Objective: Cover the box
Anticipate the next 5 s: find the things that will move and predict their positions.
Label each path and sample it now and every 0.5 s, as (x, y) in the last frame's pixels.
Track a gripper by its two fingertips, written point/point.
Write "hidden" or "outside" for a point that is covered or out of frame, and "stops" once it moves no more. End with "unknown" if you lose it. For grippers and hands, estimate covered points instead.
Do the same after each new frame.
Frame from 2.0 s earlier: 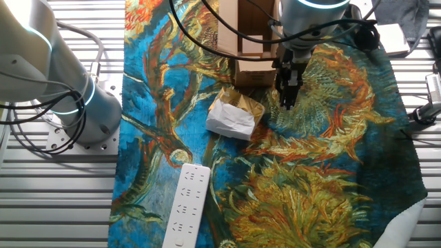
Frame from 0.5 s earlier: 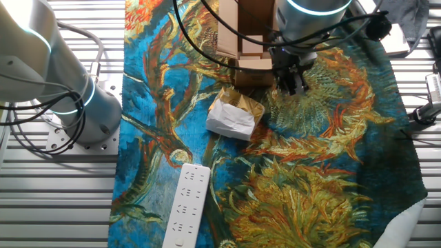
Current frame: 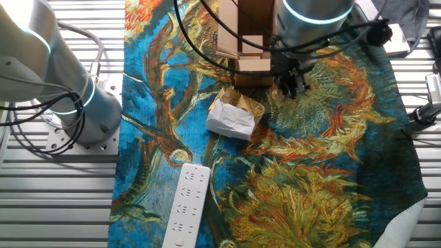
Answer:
gripper: (279, 85)/(283, 92) (278, 75)/(286, 97) (280, 66)/(289, 97) (280, 67)/(288, 98) (280, 72)/(287, 95) (277, 75)/(289, 95) (277, 81)/(288, 94) (282, 88)/(282, 88) (281, 87)/(281, 87) (271, 75)/(271, 75) (265, 62)/(270, 73)

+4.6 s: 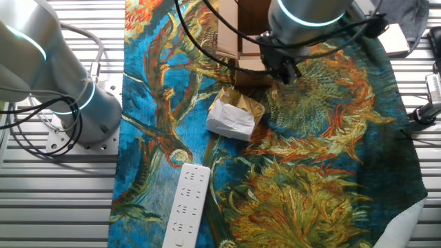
gripper: (271, 74)/(271, 74) (265, 61)/(270, 72) (266, 45)/(277, 72) (271, 23)/(282, 60) (272, 26)/(280, 55) (272, 26)/(279, 55) (271, 26)/(281, 55) (270, 27)/(282, 54) (268, 28)/(283, 54) (269, 25)/(283, 56) (267, 23)/(285, 57)

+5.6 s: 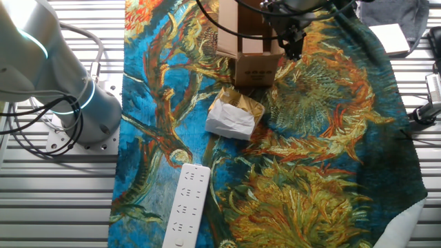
gripper: (267, 24)/(286, 56) (260, 21)/(281, 52) (254, 17)/(269, 44) (251, 12)/(271, 43) (256, 19)/(280, 41) (261, 25)/(285, 41) (271, 26)/(295, 45) (287, 31)/(310, 52) (292, 34)/(319, 50) (294, 36)/(315, 48) (297, 36)/(313, 49)

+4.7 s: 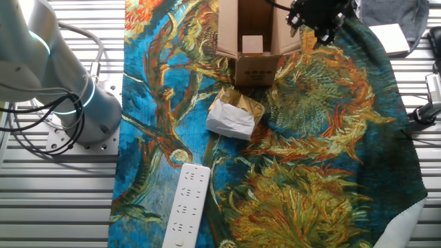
gripper: (295, 36)/(315, 48) (300, 38)/(308, 47) (304, 42)/(304, 42) (297, 51)/(297, 51) (287, 67)/(287, 67) (280, 74)/(280, 74) (270, 71)/(270, 71) (276, 68)/(276, 68) (278, 65)/(278, 65) stops

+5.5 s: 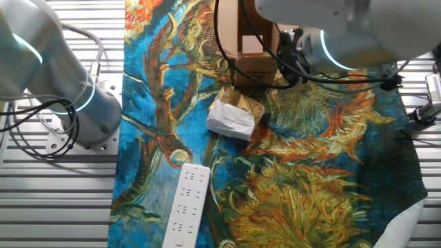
gripper: (278, 65)/(278, 65) (278, 65)/(278, 65) (278, 65)/(278, 65) (278, 65)/(278, 65) (279, 65)/(279, 65) (278, 65)/(278, 65) (278, 66)/(278, 66) (278, 81)/(278, 81) (272, 74)/(272, 74) (275, 64)/(275, 64) (275, 64)/(275, 64)

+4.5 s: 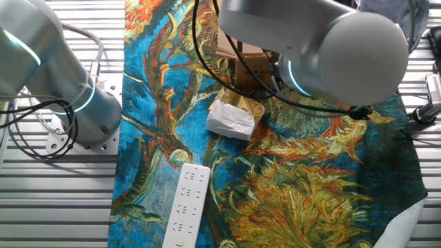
gripper: (274, 65)/(274, 65) (276, 64)/(276, 64) (275, 64)/(275, 64) (275, 64)/(275, 64) (274, 64)/(274, 64) (275, 65)/(275, 65) (276, 65)/(276, 65) (275, 65)/(275, 65) (273, 64)/(273, 64) (270, 49)/(270, 49) (277, 43)/(277, 43)

